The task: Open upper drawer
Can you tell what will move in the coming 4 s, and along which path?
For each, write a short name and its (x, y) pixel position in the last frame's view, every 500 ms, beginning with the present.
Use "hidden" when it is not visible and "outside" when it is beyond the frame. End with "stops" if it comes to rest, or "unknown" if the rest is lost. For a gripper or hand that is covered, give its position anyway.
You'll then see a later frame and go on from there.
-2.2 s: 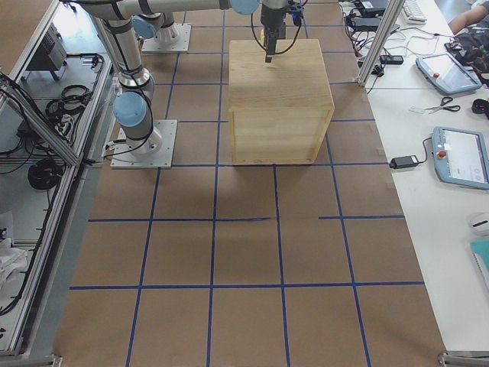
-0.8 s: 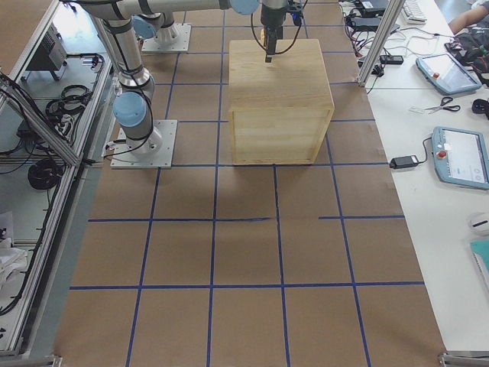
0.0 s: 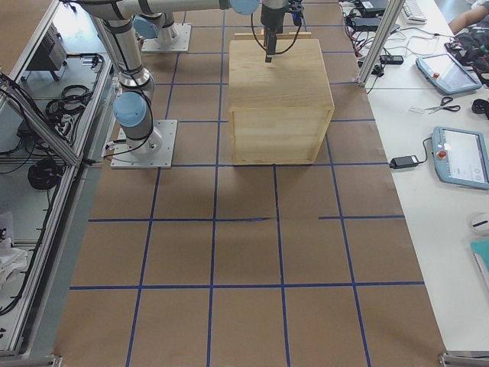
wooden upper drawer: (274, 63) (274, 56) (273, 50) (272, 44) (272, 41) stops

